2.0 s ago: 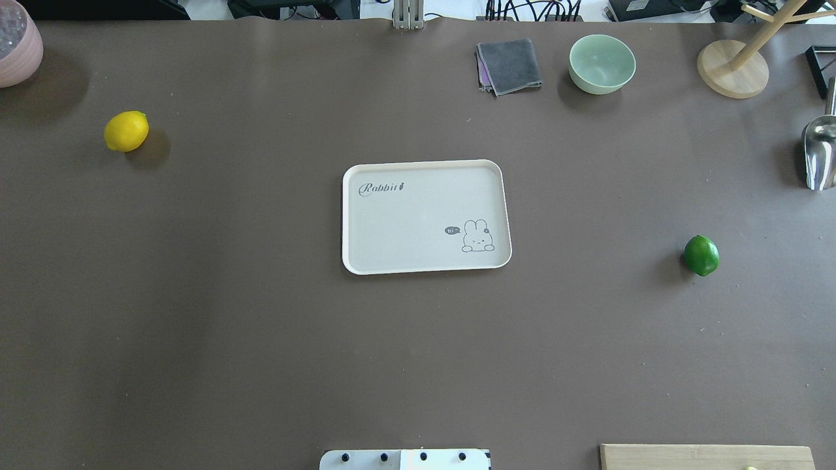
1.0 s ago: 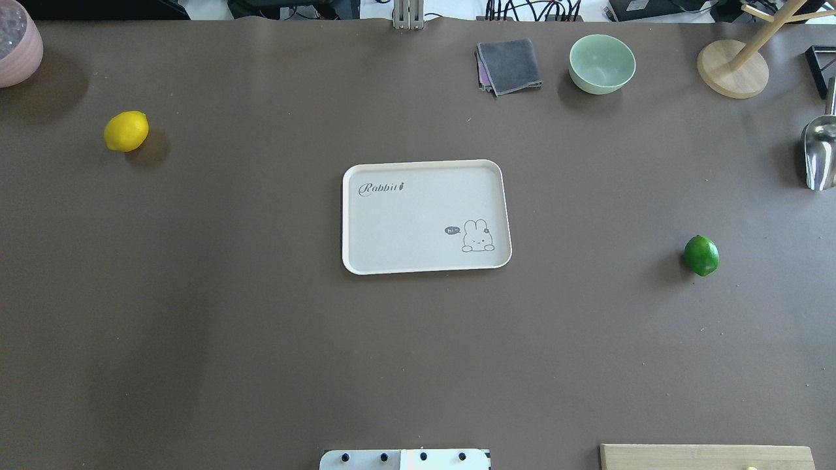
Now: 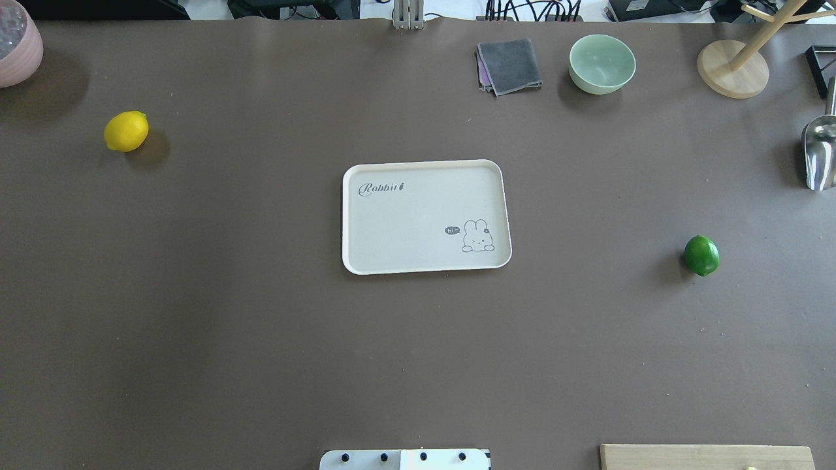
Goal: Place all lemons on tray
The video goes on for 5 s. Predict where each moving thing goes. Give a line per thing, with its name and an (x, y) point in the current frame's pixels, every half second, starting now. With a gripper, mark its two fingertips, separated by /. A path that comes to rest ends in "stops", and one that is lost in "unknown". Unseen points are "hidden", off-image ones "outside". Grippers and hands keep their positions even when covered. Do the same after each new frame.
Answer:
green lime: (701, 256) (701, 256) (701, 256) (701, 256) (701, 256) (701, 256) (701, 256) (702, 257) (682, 248) (603, 225) (529, 235)
robot's left gripper: outside outside outside outside (6, 118)/(50, 129) (44, 113)/(88, 122) (50, 110)/(94, 120) (48, 112)/(91, 122) (42, 117)/(85, 129) (69, 126)/(110, 140) (85, 127)/(124, 144)
robot's right gripper: outside outside outside outside (758, 233)/(805, 229) (713, 235)/(758, 230) (695, 254)/(737, 247) (689, 261)/(724, 254) (672, 256)/(696, 252) (583, 225)/(609, 224) (511, 235)/(538, 235)

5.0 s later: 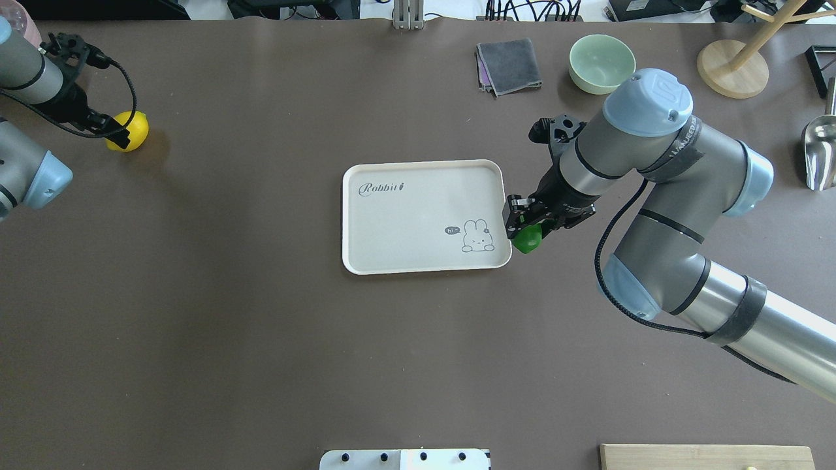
yellow lemon: (127, 131) (127, 131) (147, 125) (225, 135) (291, 169) (357, 204) (369, 213) (358, 210) stops
green lime: (526, 235) (489, 240) (475, 236) (472, 222) stops
robot's left gripper: (86, 127)/(124, 144) (102, 127)/(137, 142) (128, 122)/(156, 131) (206, 135)/(235, 136) (310, 193)/(341, 189) (357, 214)/(388, 210) (339, 209)/(384, 204) (199, 170)/(245, 176) outside/(48, 163) outside outside
robot's right gripper: (509, 236)/(536, 235) (471, 241)/(498, 241) (459, 237)/(486, 237) (457, 226)/(492, 225) (462, 202)/(509, 203) (512, 172)/(558, 174) (561, 160)/(607, 162) (636, 152)/(681, 149) (747, 161)/(792, 154) (835, 178)/outside outside

